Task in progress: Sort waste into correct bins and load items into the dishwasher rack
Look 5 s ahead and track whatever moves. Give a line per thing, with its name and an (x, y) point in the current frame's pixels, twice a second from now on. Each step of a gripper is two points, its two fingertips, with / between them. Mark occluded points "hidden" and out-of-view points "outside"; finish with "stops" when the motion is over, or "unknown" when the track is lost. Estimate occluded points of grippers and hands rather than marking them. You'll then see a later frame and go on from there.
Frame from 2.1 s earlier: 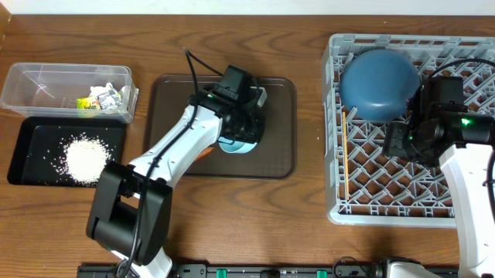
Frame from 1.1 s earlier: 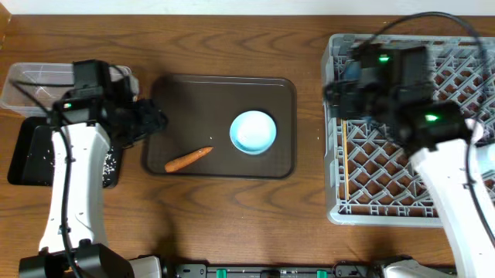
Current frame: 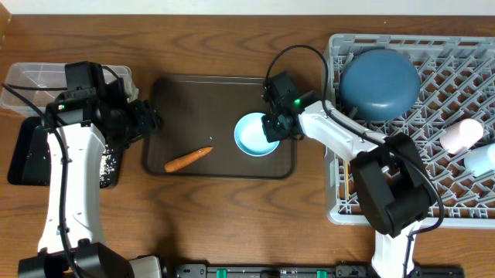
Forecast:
small light blue bowl: (257, 134) (297, 86) hidden hidden hidden (489, 75) hidden (462, 85) stops
robot's left gripper: (141, 130)/(162, 120) (141, 131)/(162, 120) (141, 131)/(162, 120) (141, 131)/(162, 120) (141, 132)/(163, 121) (141, 132)/(162, 121) (141, 132)/(162, 121) (141, 132)/(163, 121) (141, 132)/(163, 121) (150, 143)/(176, 127) (176, 160)/(194, 131)
robot's right gripper: (274, 131)/(274, 131) (330, 79)/(330, 79) (493, 68)/(493, 68) outside outside outside (477, 82)/outside (455, 81)/(490, 77) (425, 80)/(464, 79) (329, 104)/(359, 96) (320, 110)/(350, 100)

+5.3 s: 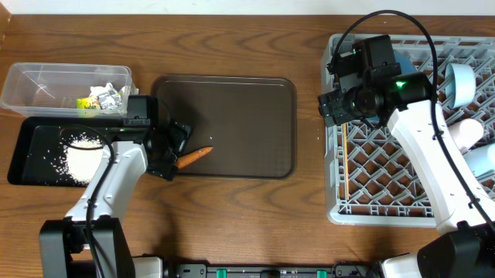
orange carrot: (188, 160) (189, 159) (188, 154) (188, 155) (188, 153) (187, 154) (187, 155) (188, 153) (162, 144) (94, 152) (90, 162)
robot's left gripper: (177, 166)/(190, 135) (184, 170)/(198, 140) (179, 163)/(186, 147) (176, 164)/(183, 149) (175, 157)/(181, 147) (137, 143)/(145, 129) (175, 159)/(185, 145) (182, 153)/(187, 146) (155, 142)/(159, 135) (78, 153)/(80, 145) (84, 165)/(85, 157)

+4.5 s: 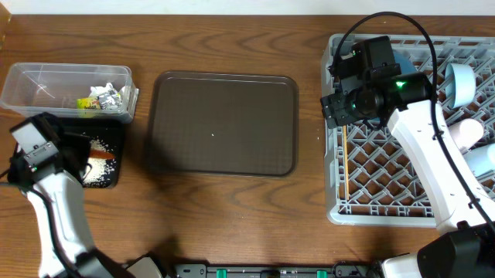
orange carrot: (89, 153) (90, 163) stops
robot's left gripper: (76, 154)/(78, 146) (84, 165)/(86, 157) (80, 173)/(87, 153) (80, 153)/(90, 131) (174, 129)/(195, 121) (185, 146)/(208, 140) (169, 115)/(204, 114) (152, 133)/(191, 130) (146, 169)/(185, 170) (147, 177)/(186, 178) (147, 177)/(186, 178)
robot's right gripper: (324, 113)/(353, 103) (324, 114)/(354, 105) (324, 115)/(354, 105) (325, 115)/(355, 105) (326, 118)/(356, 108) (328, 119)/(359, 109) (356, 87)/(393, 96) (387, 124)/(426, 139) (376, 147)/(420, 155) (380, 160)/(425, 169) (381, 161)/(426, 170)

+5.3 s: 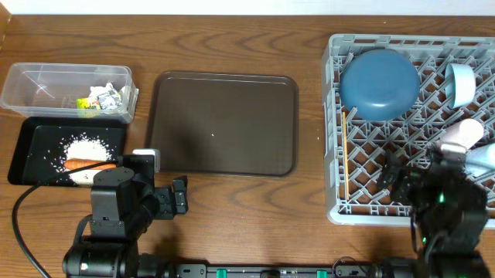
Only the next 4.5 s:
robot's left gripper: (147, 177)/(186, 178) (147, 177)/(186, 178) (147, 177)/(186, 178) (147, 177)/(186, 178) (147, 177)/(186, 178) (146, 178)/(186, 180) (145, 174)/(183, 175) (135, 159)/(174, 157) stops
robot's right gripper: (387, 151)/(434, 158) (383, 147)/(429, 150) (370, 157)/(415, 158) stops

